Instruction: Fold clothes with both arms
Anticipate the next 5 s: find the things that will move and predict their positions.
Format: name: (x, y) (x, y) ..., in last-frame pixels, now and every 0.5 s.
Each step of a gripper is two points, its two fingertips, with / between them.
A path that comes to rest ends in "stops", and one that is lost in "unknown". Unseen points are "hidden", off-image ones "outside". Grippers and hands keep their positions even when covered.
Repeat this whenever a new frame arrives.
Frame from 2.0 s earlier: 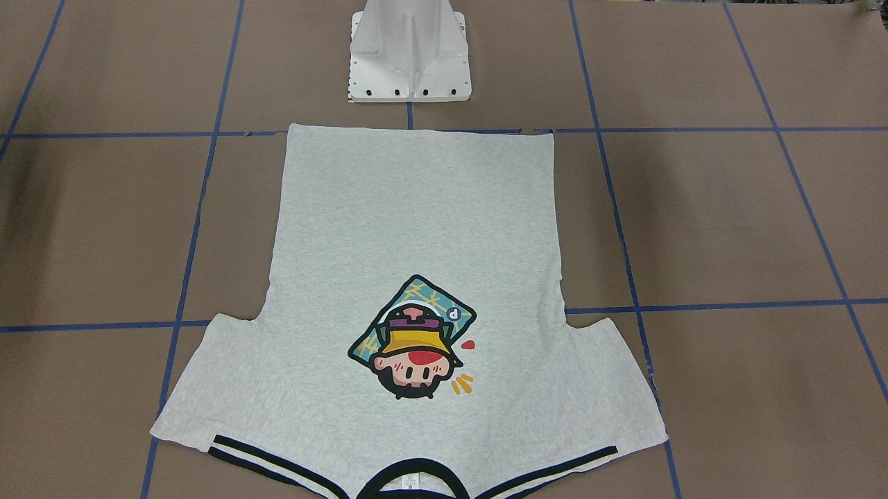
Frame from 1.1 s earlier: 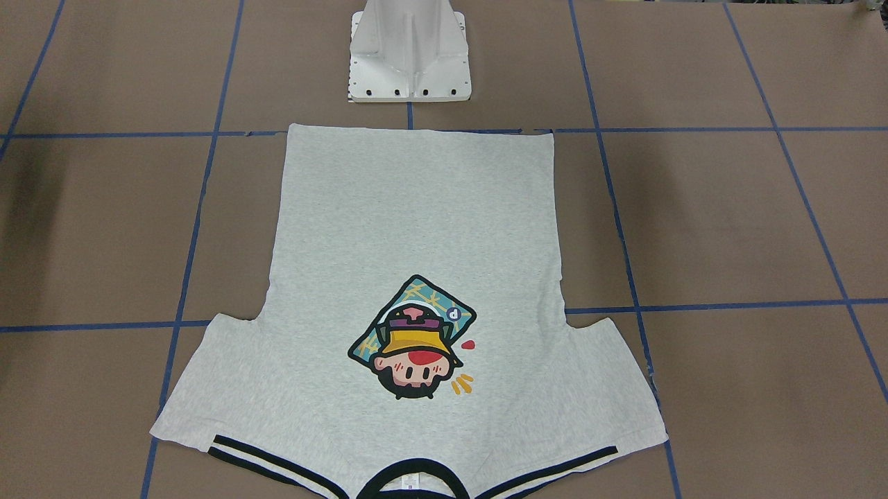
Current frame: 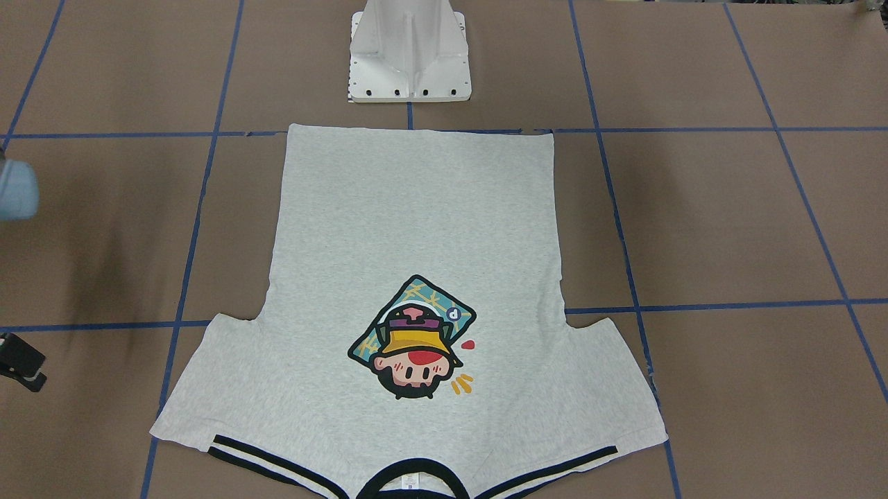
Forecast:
robot's left gripper: outside outside outside outside outside outside outside outside outside/(884, 192) (869, 283)/(813, 262) (747, 320)/(701, 301)
robot's right gripper: (39, 386)/outside (138, 430)/(85, 423) (181, 432)/(131, 424) (181, 442)/(144, 435) (164, 440)/(164, 440) (217, 431)/(216, 431) (284, 438)/(283, 438) (302, 444)/(301, 444) (311, 445)/(297, 441) (320, 427)/(269, 418) (258, 335)/(206, 333)

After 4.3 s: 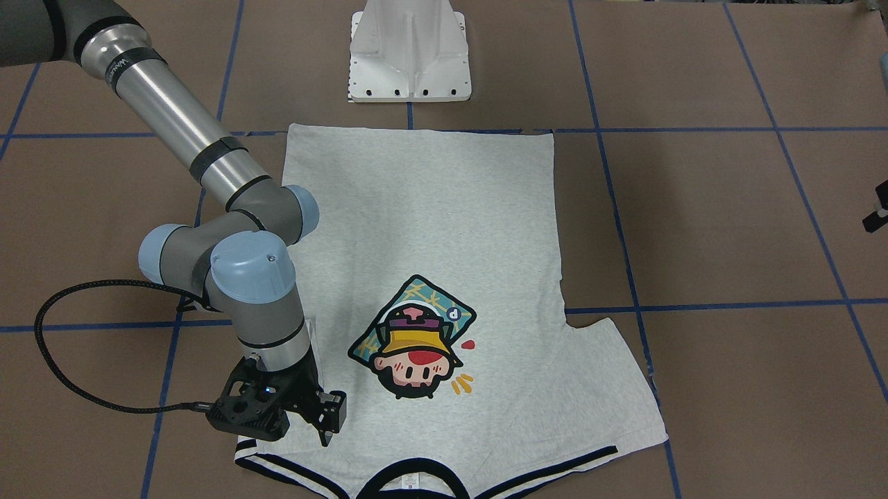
robot's left gripper: outside/(865, 224) (791, 304)/(741, 283) (725, 357)/(677, 344) (689, 405)/(641, 402) (672, 419)/(631, 419) (664, 426)/(637, 426) (643, 432)/(641, 432) (566, 407)/(564, 406) (522, 397)/(520, 397) (532, 427)/(529, 427) (546, 432)/(526, 433)
robot's right gripper: (325, 442)/(290, 435) (287, 381)/(234, 375) (233, 291)/(182, 293) (218, 264)/(169, 270) (213, 266)/(163, 271) (212, 269)/(162, 274) (212, 270)/(163, 275) (214, 274)/(164, 278) (216, 279)/(166, 282) (220, 281)/(170, 284) (230, 283)/(179, 287)

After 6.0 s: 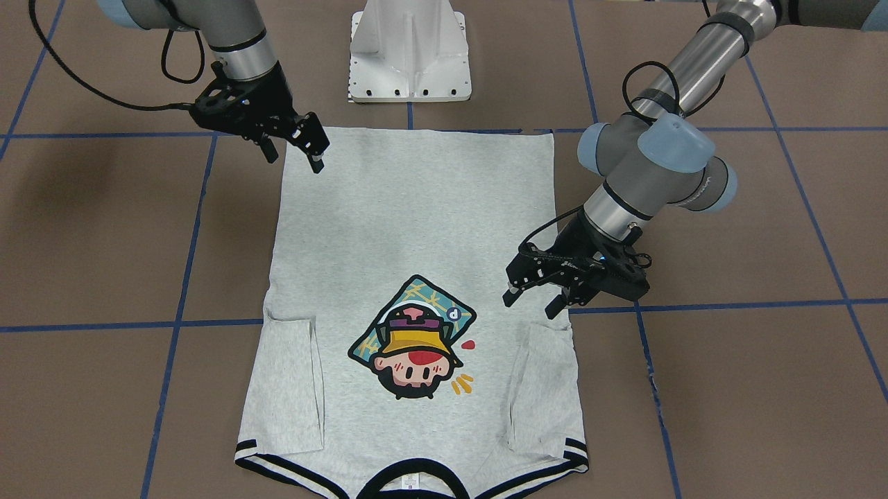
robot's left gripper: (545, 317)/(507, 305) (568, 292)/(533, 283) (572, 286)/(537, 278) (572, 286)/(537, 278) (572, 286)/(537, 277) (572, 286)/(537, 277) (569, 285)/(535, 276) (565, 234)/(530, 228) (589, 140)/(555, 138) (565, 120)/(534, 123) (549, 138)/(521, 143)
robot's right gripper: (319, 171)/(277, 162) (336, 133)/(300, 121) (327, 136)/(296, 120) (310, 141)/(280, 124) (309, 143)/(281, 127) (304, 139)/(290, 130) (300, 129)/(299, 128) (299, 124)/(298, 123) (286, 115)/(285, 114) stops

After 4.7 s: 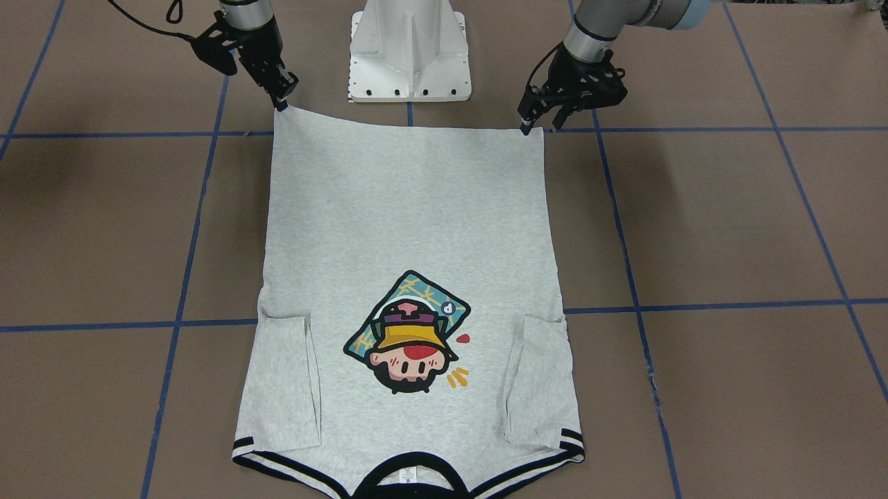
grey printed T-shirt: (409, 313) (409, 313) (408, 312) (408, 310) (409, 300) (410, 289) (411, 279) (412, 303) (413, 327) (413, 342) (412, 346)
robot's left gripper: (553, 130)/(523, 135) (551, 139)/(523, 146) (552, 138)/(526, 145) (545, 133)/(524, 139) (540, 132)/(526, 135) (528, 121)/(527, 121) (514, 76)/(513, 76) (516, 102)/(516, 102) (545, 224)/(544, 225) (576, 313)/(575, 313) (574, 351)/(572, 351)
robot's right gripper: (283, 111)/(282, 111) (282, 111)/(281, 111) (284, 110)/(283, 110) (284, 110)/(284, 110) (285, 110)/(284, 110) (286, 108)/(285, 107) (292, 85)/(291, 85) (275, 114)/(275, 114) (247, 231)/(246, 231) (236, 338)/(234, 337) (243, 388)/(242, 388)

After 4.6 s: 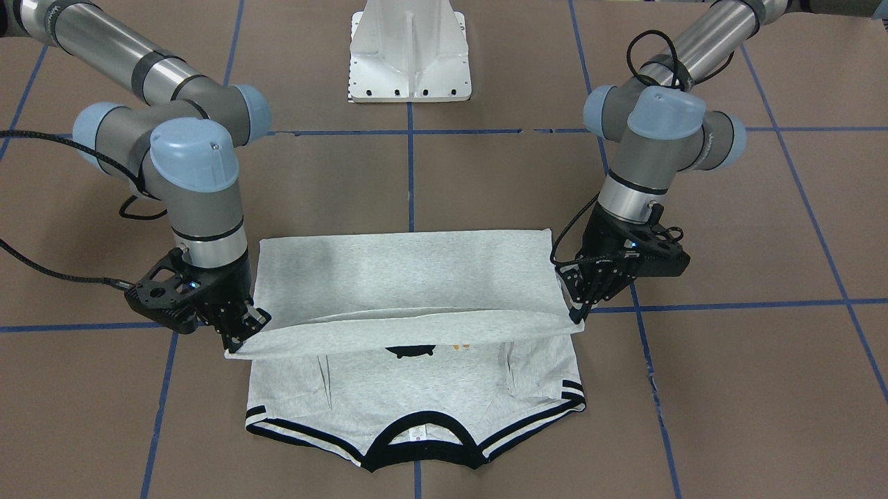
grey printed T-shirt: (413, 344) (412, 346) (410, 349) (409, 349) (409, 349) (409, 349) (409, 349) (401, 342) (383, 280) (371, 235) (369, 218)
robot's left gripper: (577, 319)/(575, 320) (574, 355)/(571, 355) (587, 376)/(580, 376) (591, 377)/(576, 377) (589, 377)/(573, 377) (587, 377)/(571, 377) (586, 375)/(570, 375) (584, 374)/(567, 373) (558, 327)/(538, 323) (547, 260)/(518, 252) (545, 231)/(512, 227)
robot's right gripper: (236, 347)/(235, 346) (244, 391)/(243, 391) (239, 415)/(228, 410) (253, 380)/(211, 364) (269, 311)/(233, 292) (270, 291)/(239, 272) (269, 281)/(257, 274) (263, 260)/(262, 259) (280, 160)/(279, 160) (323, 73)/(321, 73) (319, 97)/(299, 89)

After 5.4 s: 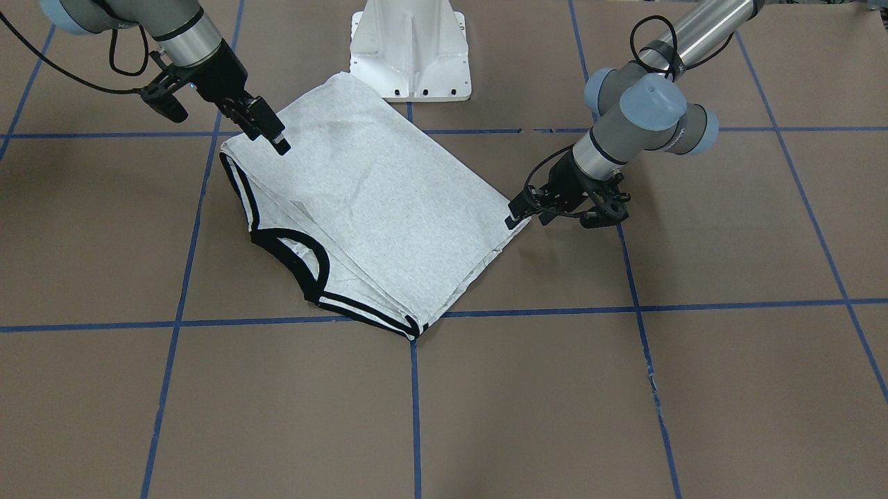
grey printed T-shirt: (368, 204) (368, 204) (374, 215) (384, 234) (394, 253) (400, 267) (404, 281) stops
robot's left gripper: (539, 224)/(508, 227) (531, 219)/(502, 222) (524, 220)/(507, 222) (528, 228)/(528, 228) (535, 308)/(534, 308) (506, 393)/(504, 393) (497, 392)/(468, 396) (505, 370)/(465, 373) (508, 366)/(468, 369) (517, 361)/(478, 364) (518, 361)/(479, 364)
robot's right gripper: (287, 151)/(260, 139) (278, 171)/(250, 159) (273, 177)/(247, 165) (277, 189)/(251, 176) (290, 199)/(264, 187) (319, 193)/(291, 185) (341, 175)/(312, 167) (355, 150)/(327, 138) (357, 150)/(332, 137) (358, 161)/(333, 148) (355, 162)/(340, 154)

